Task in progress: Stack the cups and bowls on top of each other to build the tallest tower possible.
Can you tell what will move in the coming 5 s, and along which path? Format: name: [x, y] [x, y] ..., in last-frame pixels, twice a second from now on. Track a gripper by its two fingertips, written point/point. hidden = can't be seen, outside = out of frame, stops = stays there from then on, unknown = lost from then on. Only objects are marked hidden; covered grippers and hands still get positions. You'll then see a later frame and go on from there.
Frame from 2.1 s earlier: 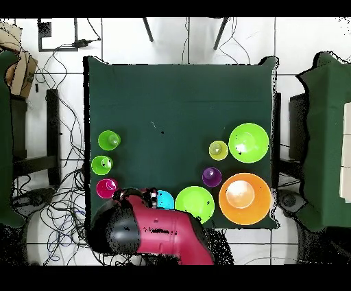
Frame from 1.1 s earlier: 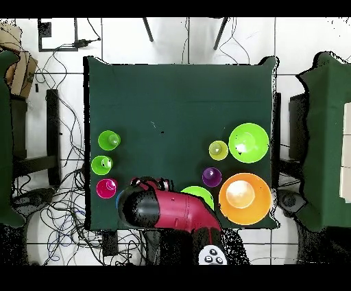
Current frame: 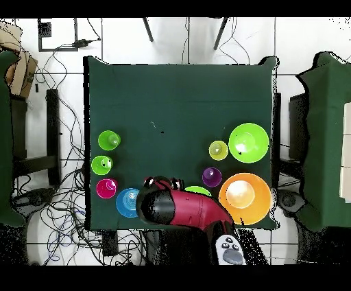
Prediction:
gripper: [161, 178]/[172, 179] [165, 180]/[177, 181] [168, 179]/[180, 180] [170, 179]/[182, 180] [170, 181]/[182, 182] [170, 183]/[181, 184] [170, 186]/[181, 187] [172, 189]/[183, 189] [173, 186]/[183, 187] [174, 182]/[184, 182] [177, 181]/[187, 182]

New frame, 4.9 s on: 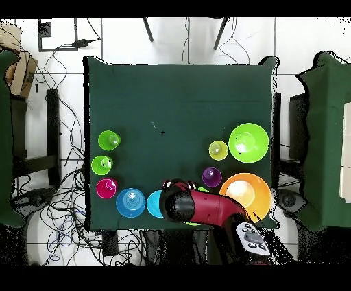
green bowl: [194, 206] [195, 205] [195, 205] [195, 205] [195, 205] [193, 204] [193, 204] [195, 206] [196, 208] [196, 209] [197, 212]
gripper: [176, 181]/[187, 182] [183, 182]/[194, 183] [187, 180]/[197, 182] [186, 182]/[195, 185] [188, 181]/[197, 184] [190, 182]/[200, 186] [189, 183]/[199, 186] [186, 183]/[195, 186] [185, 185]/[194, 189] [184, 191]/[193, 195] [182, 199]/[192, 203]

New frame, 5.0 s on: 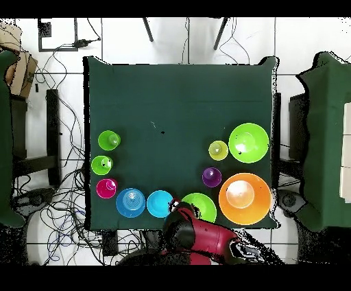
green bowl: [197, 212] [200, 213] [203, 215] [205, 215] [203, 214] [202, 213] [199, 213] [189, 207] [186, 192] [185, 176] [181, 171]
gripper: [182, 199]/[192, 203] [182, 203]/[191, 207] [186, 207]/[186, 207] [187, 206]/[187, 206] [187, 204]/[187, 204] [185, 205]/[185, 205] [180, 205]/[180, 205] [167, 202]/[167, 202] [166, 183]/[166, 183] [167, 169]/[167, 169] [163, 164]/[163, 164]

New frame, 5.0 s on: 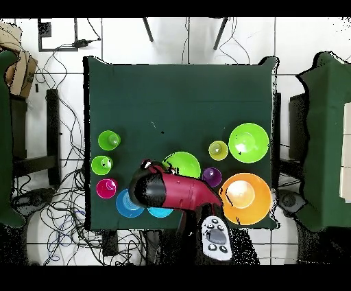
green bowl: [181, 171] [170, 163] [160, 147] [161, 133] [160, 129] [165, 127] [172, 126] [166, 123] [171, 126] stops
gripper: [163, 164]/[163, 164] [152, 155]/[152, 155] [143, 141]/[143, 141] [142, 127]/[142, 127] [141, 123]/[141, 123] [144, 120]/[144, 120] [156, 117]/[157, 118] [154, 119]/[165, 122] [151, 125]/[162, 128] [156, 128]/[167, 131] [169, 137]/[180, 141]

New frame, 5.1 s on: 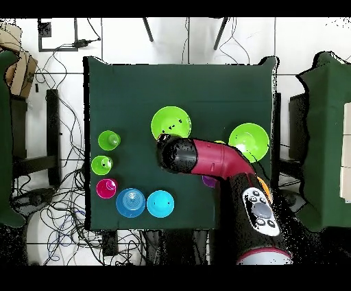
gripper: [173, 142]/[184, 146] [188, 164]/[198, 168] [198, 182]/[209, 186] [194, 189]/[205, 192] [190, 196]/[201, 197] [192, 195]/[203, 195] [192, 196]/[203, 194] [193, 194]/[204, 192] [201, 190]/[212, 189] [209, 194]/[220, 193] [220, 197]/[231, 197]

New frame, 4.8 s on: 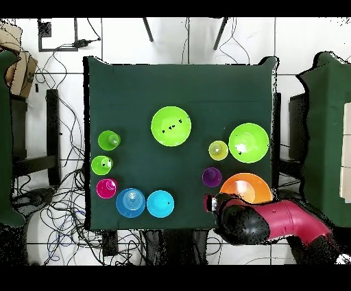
gripper: [214, 195]/[225, 195] [223, 200]/[233, 200] [216, 199]/[226, 198] [211, 195]/[221, 194] [211, 194]/[221, 193] [212, 193]/[222, 192] [214, 196]/[224, 193] [213, 200]/[223, 196] [213, 200]/[213, 200] [217, 200]/[217, 200] [218, 201]/[228, 198]

